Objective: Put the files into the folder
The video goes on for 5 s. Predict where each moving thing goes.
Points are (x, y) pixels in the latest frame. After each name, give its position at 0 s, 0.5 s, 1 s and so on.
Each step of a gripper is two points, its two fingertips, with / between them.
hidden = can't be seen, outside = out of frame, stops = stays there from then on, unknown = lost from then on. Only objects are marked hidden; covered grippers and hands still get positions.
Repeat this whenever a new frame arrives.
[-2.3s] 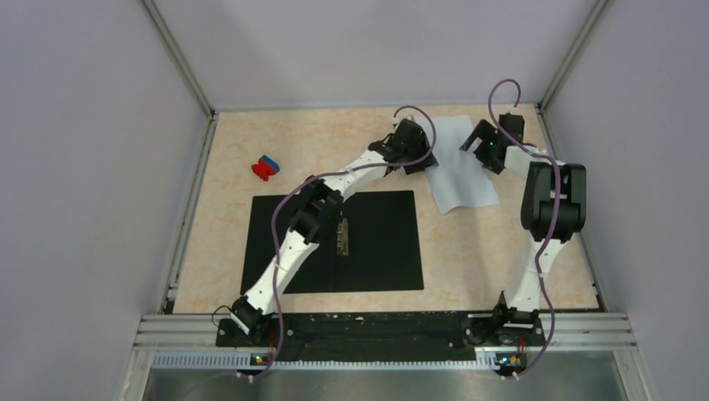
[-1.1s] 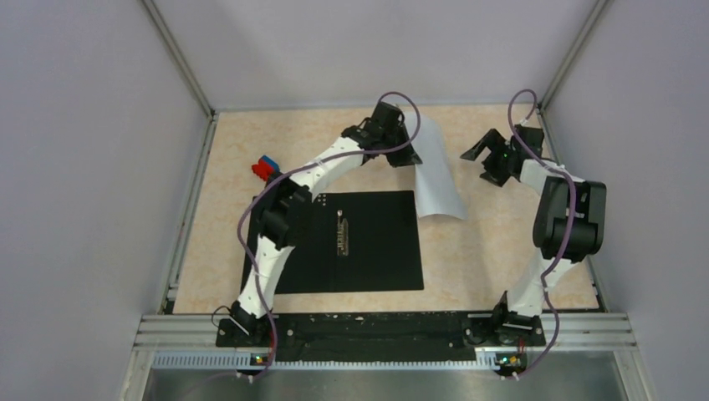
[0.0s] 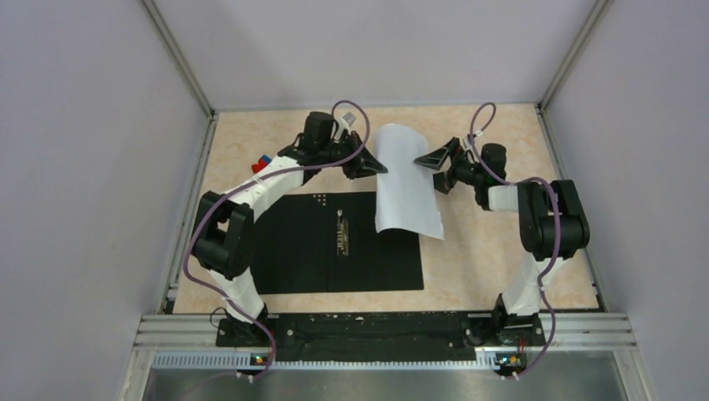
white paper sheets: (405, 181) (398, 203) (400, 228) (403, 235) stops
robot's left gripper: (386, 170)/(386, 170) (369, 195)/(379, 187) (360, 222)/(367, 220) (372, 238)/(372, 238) (373, 240)/(373, 240) (373, 239)/(373, 239) (363, 227)/(371, 226) (365, 173)/(375, 172) (373, 169)/(381, 167) (385, 171)/(390, 170) (386, 181)/(390, 180)
robot's right gripper: (414, 161)/(420, 178) (407, 191)/(408, 193) (415, 218)/(415, 218) (411, 216)/(420, 220) (412, 219)/(431, 225) (420, 234)/(438, 240) (429, 236)/(445, 244) (434, 252)/(450, 259) (422, 303)/(423, 303) (408, 300)/(408, 300) (403, 286)/(404, 286)

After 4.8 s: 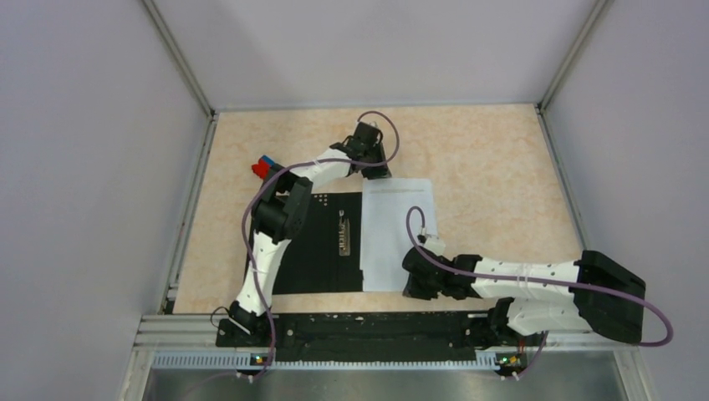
robot's left gripper: (386, 177)/(390, 175) (387, 185)/(390, 184) (385, 181)/(392, 180) (352, 183)/(359, 181) (317, 228)/(318, 228) (328, 235)/(328, 235) (336, 232)/(336, 232) stops
robot's right gripper: (405, 291)/(405, 291) (403, 283)/(403, 283) (397, 275)/(410, 276) (417, 230)/(441, 240) (422, 218)/(446, 228) (416, 213)/(439, 223) (406, 216)/(429, 225) (403, 212)/(426, 221) stops

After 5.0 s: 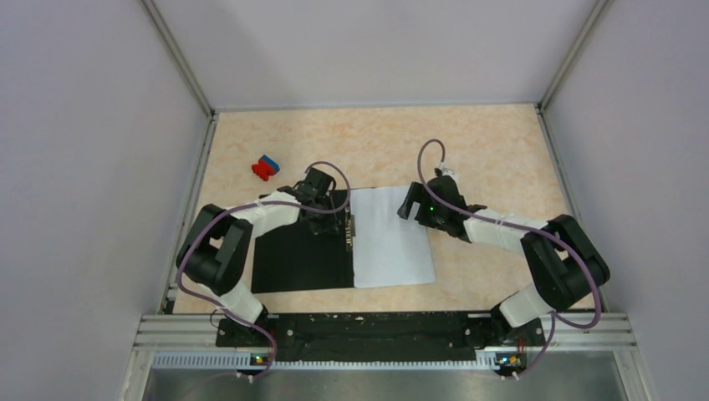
robot's right gripper: (398, 211)/(424, 219) (397, 212)/(424, 219) (397, 212)/(424, 219) (408, 211)/(435, 219) (414, 245)/(441, 253) (406, 253)/(433, 261) (403, 255)/(432, 260) (404, 255)/(433, 259) (407, 260)/(437, 266) stops

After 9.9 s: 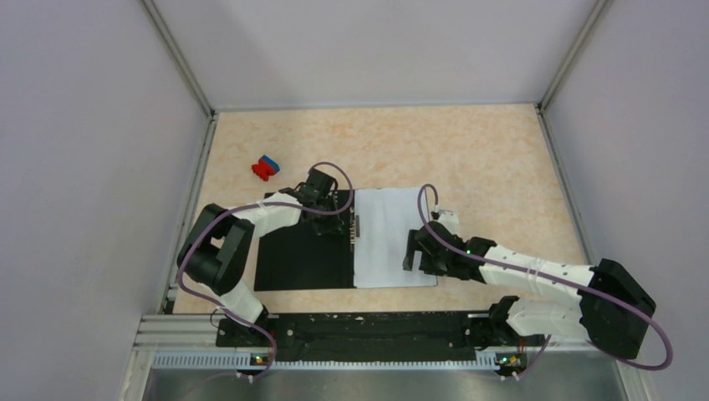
robot's right gripper: (405, 263)/(435, 267) (404, 265)/(434, 269) (406, 264)/(436, 269) (406, 265)/(437, 269) (404, 265)/(435, 269) (405, 265)/(435, 269) (403, 264)/(434, 268) (409, 261)/(440, 266) (417, 233)/(442, 242) (409, 224)/(433, 230) (407, 225)/(431, 231)

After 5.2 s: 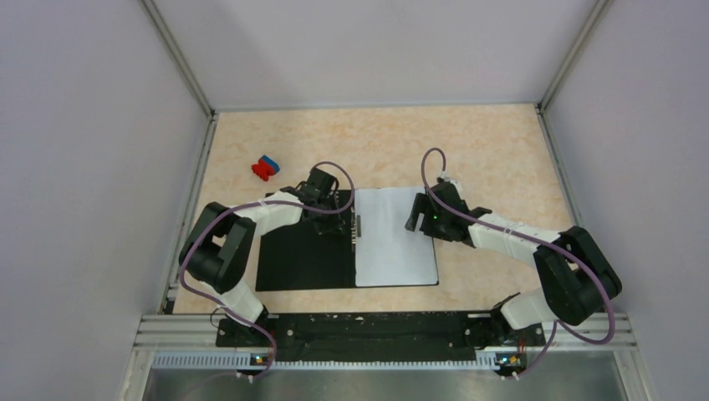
robot's left gripper: (343, 232)/(343, 232) (343, 232)/(343, 232) (343, 232)/(343, 232) (342, 225)/(344, 225) (340, 200)/(345, 198) (347, 201)/(353, 199) (349, 203)/(354, 200) (351, 204)/(356, 201) (354, 208)/(359, 206) (355, 206)/(360, 203) (357, 212)/(362, 210)
robot's right gripper: (407, 225)/(430, 232) (405, 226)/(429, 232) (410, 227)/(435, 233) (401, 217)/(424, 221) (370, 225)/(388, 225) (398, 227)/(406, 228) (409, 229)/(413, 230) stops

